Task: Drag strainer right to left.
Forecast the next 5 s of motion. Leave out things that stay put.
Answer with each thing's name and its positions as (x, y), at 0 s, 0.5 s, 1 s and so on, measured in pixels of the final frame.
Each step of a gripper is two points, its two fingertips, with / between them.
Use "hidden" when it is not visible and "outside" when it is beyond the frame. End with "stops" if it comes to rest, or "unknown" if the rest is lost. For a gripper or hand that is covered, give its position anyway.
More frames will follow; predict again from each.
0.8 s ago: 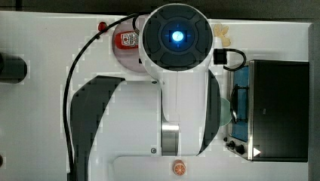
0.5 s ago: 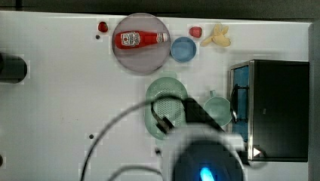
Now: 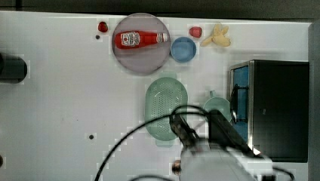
green oval strainer: (166, 109) (166, 109) (166, 109) (166, 109) (165, 109) (153, 109) (136, 109) (118, 109) (99, 108) (84, 105) (71, 103)
gripper: (205, 154)/(181, 124) (176, 124)/(166, 102) (168, 120)/(164, 99) (166, 115)/(164, 94) (154, 123)/(152, 103) (145, 120)/(144, 100) (122, 122)/(122, 102) (102, 124)/(102, 103) (84, 122)/(84, 102) (69, 118)/(70, 97) (53, 114)/(54, 94)

